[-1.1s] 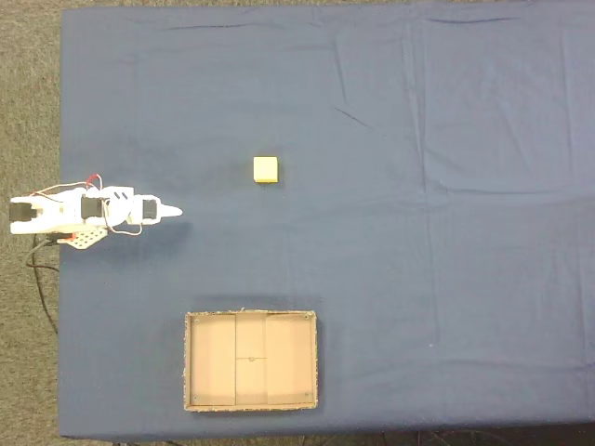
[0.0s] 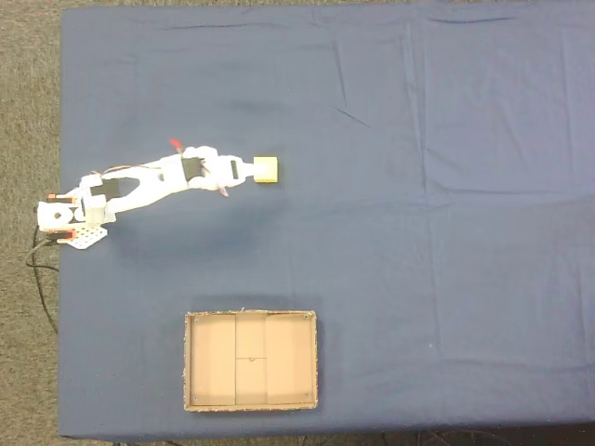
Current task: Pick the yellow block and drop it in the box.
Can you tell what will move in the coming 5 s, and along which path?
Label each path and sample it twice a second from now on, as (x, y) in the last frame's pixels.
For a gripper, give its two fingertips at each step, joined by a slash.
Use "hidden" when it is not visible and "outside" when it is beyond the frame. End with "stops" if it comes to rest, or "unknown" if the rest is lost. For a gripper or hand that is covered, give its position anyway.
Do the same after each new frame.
yellow block: (266, 169) (266, 169) (267, 168) (246, 186) (238, 249) (240, 342) (244, 363) (248, 365) stops
gripper: (239, 177)/(209, 186) (254, 169)/(226, 177) (258, 171)/(242, 175) (257, 169)/(242, 175) (181, 316)/(176, 314) (236, 358)/(222, 353) (237, 348)/(211, 341) (192, 202)/(192, 202) (185, 216)/(181, 216) stops

